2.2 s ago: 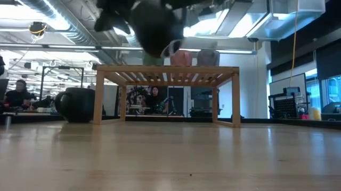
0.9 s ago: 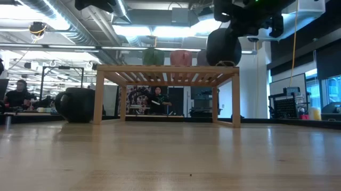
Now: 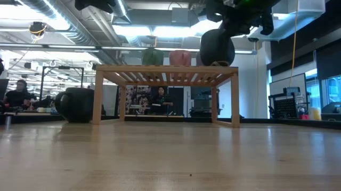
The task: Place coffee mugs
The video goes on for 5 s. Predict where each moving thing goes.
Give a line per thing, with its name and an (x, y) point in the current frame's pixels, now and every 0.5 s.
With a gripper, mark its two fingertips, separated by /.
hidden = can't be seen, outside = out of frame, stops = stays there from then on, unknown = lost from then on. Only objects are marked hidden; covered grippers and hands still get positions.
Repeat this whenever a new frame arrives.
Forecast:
robot's left gripper: (112, 12)/(114, 6) (112, 12)/(114, 6) (112, 12)/(114, 6) (112, 12)/(114, 6) (111, 13)/(113, 7) (111, 13)/(113, 7) (109, 8)/(110, 1) outside outside outside outside
robot's right gripper: (218, 34)/(221, 35) (215, 36)/(218, 36) (208, 39)/(215, 41) (206, 38)/(219, 42) (205, 31)/(219, 34) (204, 18)/(218, 21) outside outside/(218, 2) outside/(221, 7) stops

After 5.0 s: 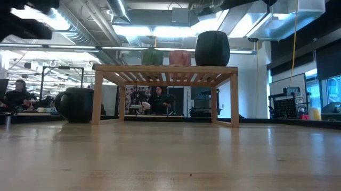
large black mug: hidden (85, 42) (120, 38) (124, 39) (128, 36) (134, 32) (139, 28) (161, 26) (178, 28) (175, 43) (174, 47)
robot's left gripper: outside (88, 47)/(88, 46) (113, 48)/(113, 48) (114, 49)/(115, 48) (115, 49)/(115, 48) (114, 49)/(117, 47) (102, 15)/(103, 10) outside outside stops
robot's right gripper: outside/(221, 8) outside outside (134, 5)/(147, 15) (135, 18)/(143, 23) (138, 20)/(141, 21) (148, 3)/(151, 5) outside (176, 9)/(179, 10) (172, 28)/(175, 29) (171, 35)/(174, 36)

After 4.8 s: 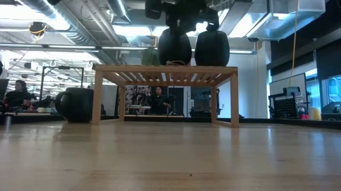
robot's left gripper: outside outside outside outside outside outside (85, 17)/(84, 12) (81, 50)/(82, 48) (78, 75)/(80, 74) (79, 89)/(79, 89) (76, 95)/(76, 95)
robot's right gripper: (171, 33)/(174, 33) (167, 37)/(173, 39) (164, 37)/(178, 39) (164, 44)/(178, 47) (163, 34)/(178, 38) outside/(181, 6) outside/(215, 2) outside/(240, 6) stops

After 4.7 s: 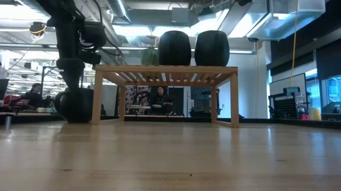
large black mug: (77, 105) (72, 99) (69, 86) (74, 49) (99, 23) (124, 37) (136, 45) (139, 47) (141, 48) stops
robot's left gripper: (78, 93)/(77, 94) (75, 95)/(75, 95) (71, 80)/(71, 79) (75, 40)/(75, 39) (98, 10)/(98, 9) (127, 25)/(128, 24) (137, 36)/(137, 35) (143, 39)/(143, 38) (142, 41)/(143, 39) (142, 42)/(143, 40) (140, 37)/(141, 35)
robot's right gripper: outside/(239, 5) outside/(239, 5) outside/(239, 5) outside/(239, 4) (226, 0)/(239, 5) (229, 4)/(241, 8) (232, 14)/(244, 17) stops

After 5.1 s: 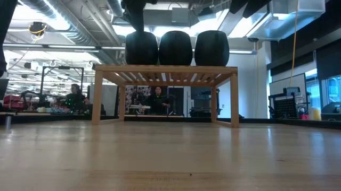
robot's left gripper: (140, 34)/(141, 32) outside outside outside outside (90, 1)/(90, 1) (86, 4)/(86, 4) (81, 19)/(81, 19) (77, 32)/(77, 32) (78, 36)/(77, 36) (79, 37)/(79, 37)
robot's right gripper: (231, 13)/(243, 17) (226, 2)/(238, 7) (209, 0)/(216, 4) outside outside outside (252, 18)/(252, 18) (265, 26)/(265, 26) (270, 35)/(270, 35) (270, 45)/(270, 45) (270, 45)/(270, 45)

